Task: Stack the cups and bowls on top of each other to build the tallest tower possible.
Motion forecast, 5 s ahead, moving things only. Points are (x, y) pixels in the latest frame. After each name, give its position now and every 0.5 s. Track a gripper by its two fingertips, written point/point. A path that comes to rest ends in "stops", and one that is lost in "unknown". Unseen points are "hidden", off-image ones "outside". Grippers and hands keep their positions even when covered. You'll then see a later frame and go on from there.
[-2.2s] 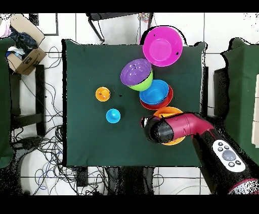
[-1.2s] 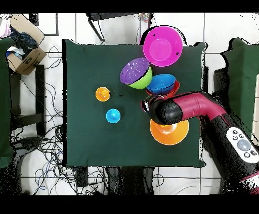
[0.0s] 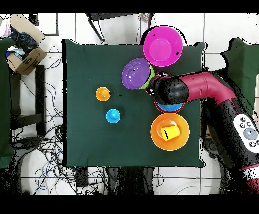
gripper: (152, 84)/(157, 77) (157, 77)/(163, 70) (158, 78)/(164, 72) (158, 81)/(165, 75) (162, 86)/(169, 81) (162, 91)/(169, 87) (158, 92)/(166, 89) (157, 92)/(164, 89) (156, 93)/(163, 90) (153, 96)/(160, 93) (153, 100)/(160, 97)

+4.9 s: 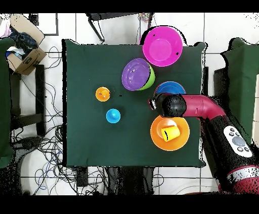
gripper: (153, 100)/(160, 97) (158, 100)/(165, 97) (159, 101)/(167, 99) (159, 103)/(166, 101) (157, 101)/(165, 98) (160, 95)/(168, 92) (159, 92)/(167, 90) (155, 95)/(162, 93) (149, 98)/(156, 95) (147, 99)/(154, 96) (148, 101)/(156, 98)

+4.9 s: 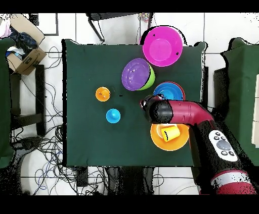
gripper: (148, 100)/(155, 97) (151, 101)/(158, 99) (154, 102)/(162, 99) (153, 104)/(161, 102) (153, 105)/(160, 102) (153, 104)/(160, 102) (152, 104)/(159, 102) (150, 106)/(157, 104) (151, 106)/(158, 103) (153, 107)/(160, 105) (154, 108)/(161, 106)

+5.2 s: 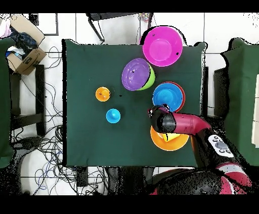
blue bowl: (168, 97) (168, 97) (168, 97) (168, 97) (171, 97) (172, 96) (175, 95) (178, 95) (181, 93) (188, 91) (195, 90)
red bowl: (169, 97) (169, 97) (169, 97) (170, 97) (172, 95) (173, 94) (174, 93) (178, 94) (181, 91) (187, 89) (194, 88)
yellow cup: (170, 134) (170, 134) (170, 134) (170, 134) (169, 135) (169, 132) (168, 129) (168, 128) (168, 128) (168, 128) hidden
gripper: (154, 108)/(161, 106) (156, 108)/(163, 106) (156, 108)/(163, 106) (156, 109)/(163, 106) (158, 104)/(161, 103) (159, 103)/(161, 102) (162, 101)/(163, 101) (164, 99)/(164, 99) (167, 98)/(168, 97) (172, 95)/(173, 94) (181, 95)/(182, 95)

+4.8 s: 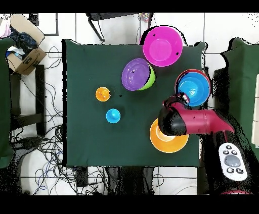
blue bowl: (194, 89) (197, 91) (186, 93) (181, 104) (181, 121) (176, 122) (174, 122) (174, 123) (171, 124) (171, 129) (176, 131)
red bowl: (193, 87) (197, 90) (187, 92) (182, 103) (182, 119) (176, 119) (175, 119) (174, 120) (171, 121) (170, 127) (172, 132)
gripper: (178, 94)/(179, 93) (180, 97)/(181, 97) (171, 100)/(172, 100) (166, 109)/(167, 108) (165, 123)/(166, 122) (159, 123)/(160, 123) (159, 121)/(159, 121) (159, 123)/(160, 123) (156, 125)/(157, 124) (153, 124)/(161, 123) (160, 121)/(168, 120)

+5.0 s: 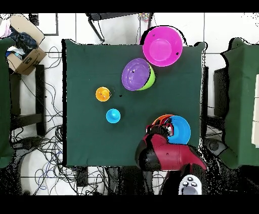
gripper: (160, 120)/(169, 119) (167, 117)/(176, 117) (166, 105)/(175, 104) (165, 84)/(175, 83) (147, 67)/(156, 65) (143, 60)/(152, 58) (158, 62)/(167, 60) (166, 71)/(174, 68) (164, 74)/(172, 72) (158, 66)/(166, 64) (150, 63)/(158, 60)

